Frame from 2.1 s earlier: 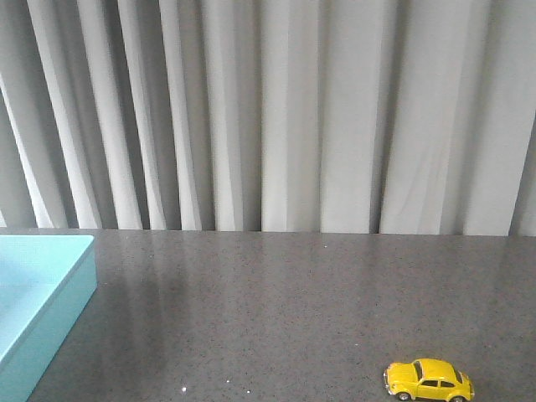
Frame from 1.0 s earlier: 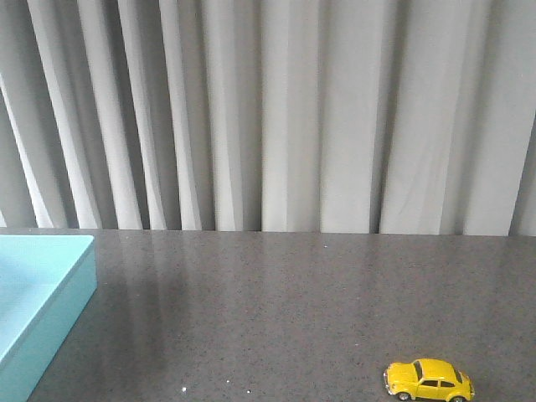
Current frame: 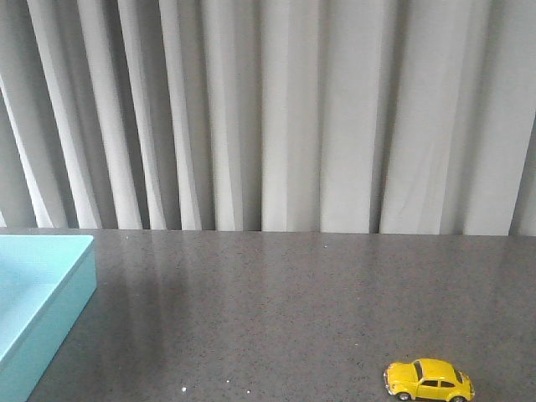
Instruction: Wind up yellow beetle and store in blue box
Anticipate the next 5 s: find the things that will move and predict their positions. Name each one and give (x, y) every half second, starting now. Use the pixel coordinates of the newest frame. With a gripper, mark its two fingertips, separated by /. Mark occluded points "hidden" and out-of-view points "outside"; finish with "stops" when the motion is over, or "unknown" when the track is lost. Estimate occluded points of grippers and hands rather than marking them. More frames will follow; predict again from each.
yellow toy beetle car: (429, 381) (429, 381) (429, 381) (429, 381) (429, 381) (429, 381) (429, 381) (439, 381) (486, 383) (532, 384) (489, 383)
robot's right gripper: outside outside outside (510, 400)/outside (451, 367)/(503, 368) (421, 360)/(466, 364) (414, 365)/(457, 368) (415, 373)/(458, 376) (441, 376)/(484, 378) (534, 382)/outside outside

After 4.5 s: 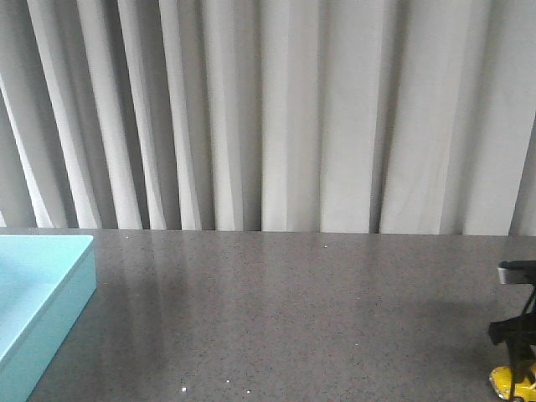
yellow toy beetle car: (533, 384) (490, 383) (446, 381) (350, 378) (172, 372) (123, 371) (103, 370) stops
robot's left gripper: outside outside outside outside outside outside outside/(34, 319) (89, 286)/(101, 317) (116, 327)/(116, 361) (116, 348)/(116, 382) (109, 359)/(109, 389)
robot's right gripper: (534, 382)/outside outside outside outside outside outside stops

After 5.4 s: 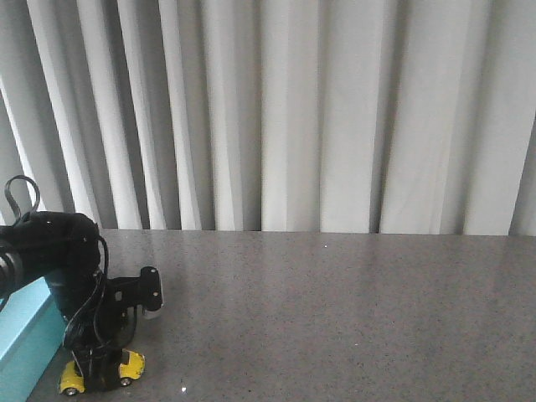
yellow toy beetle car: (102, 372) (122, 314) hidden hidden hidden (4, 337) stops
robot's left gripper: (111, 362)/(111, 385) (129, 298)/(134, 321) (3, 240)/(27, 256) outside outside outside outside/(38, 235) outside/(2, 287) outside outside outside

